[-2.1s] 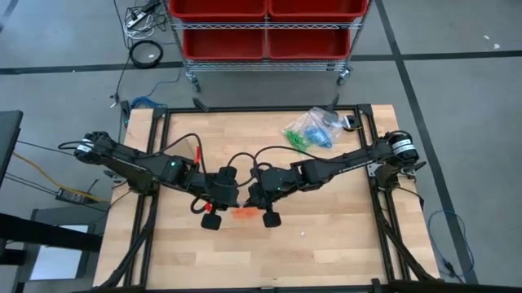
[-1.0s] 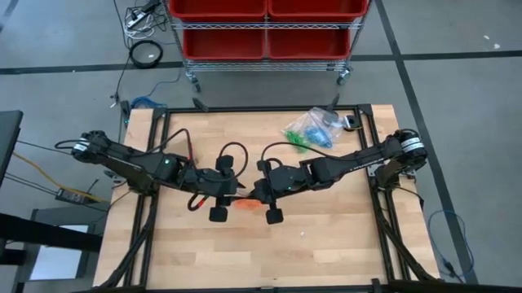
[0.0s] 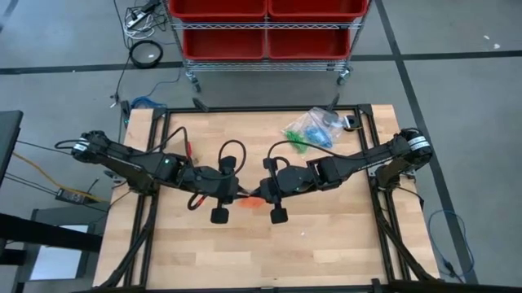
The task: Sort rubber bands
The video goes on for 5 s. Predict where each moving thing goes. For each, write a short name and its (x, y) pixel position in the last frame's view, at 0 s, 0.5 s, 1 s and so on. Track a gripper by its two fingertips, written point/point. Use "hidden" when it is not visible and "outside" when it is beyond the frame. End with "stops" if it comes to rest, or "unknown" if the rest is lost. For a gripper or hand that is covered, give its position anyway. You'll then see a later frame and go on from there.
robot's right gripper: (250, 195)/(250, 195) (251, 195)/(251, 195) (252, 196)/(252, 196) (257, 197)/(256, 194) (264, 199)/(264, 197) (273, 197)/(273, 196) (282, 198)/(281, 196) (279, 200)/(278, 196) (255, 201)/(254, 190) (252, 200)/(252, 189) (250, 201)/(250, 192)

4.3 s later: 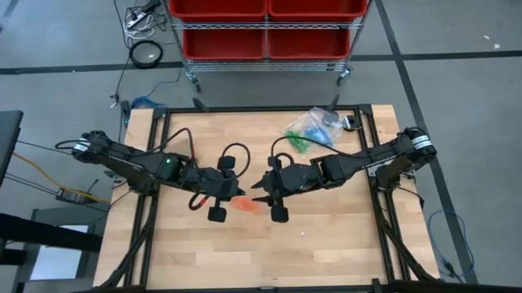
robot's right gripper: (253, 200)/(252, 189) (251, 203)/(251, 193) (249, 198)/(249, 196) (256, 196)/(256, 196) (252, 199)/(251, 197) (251, 200)/(251, 196) (251, 199)/(251, 198) (256, 197)/(256, 197) (267, 196)/(267, 196) (284, 193)/(284, 193) (282, 199)/(282, 198)

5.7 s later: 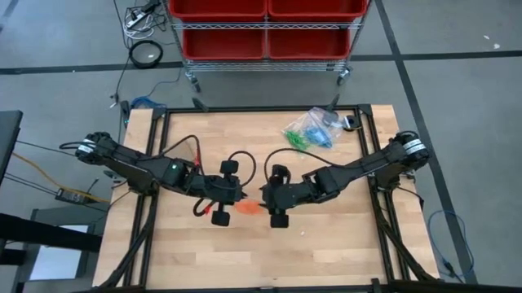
clear zip bag of orange rubber bands: (249, 204) (249, 202) hidden hidden (287, 130) stops
robot's left gripper: (247, 197)/(247, 197) (246, 190)/(246, 191) (243, 160)/(247, 172) (237, 181)/(240, 193) (240, 186)/(243, 198) (236, 171)/(240, 182) (219, 165)/(219, 174) stops
robot's right gripper: (260, 204)/(261, 191) (260, 189)/(260, 188) (270, 156)/(270, 156) (282, 130)/(282, 130) (295, 124)/(297, 122) (294, 113)/(301, 104) (307, 146)/(310, 135) (304, 155)/(306, 145) stops

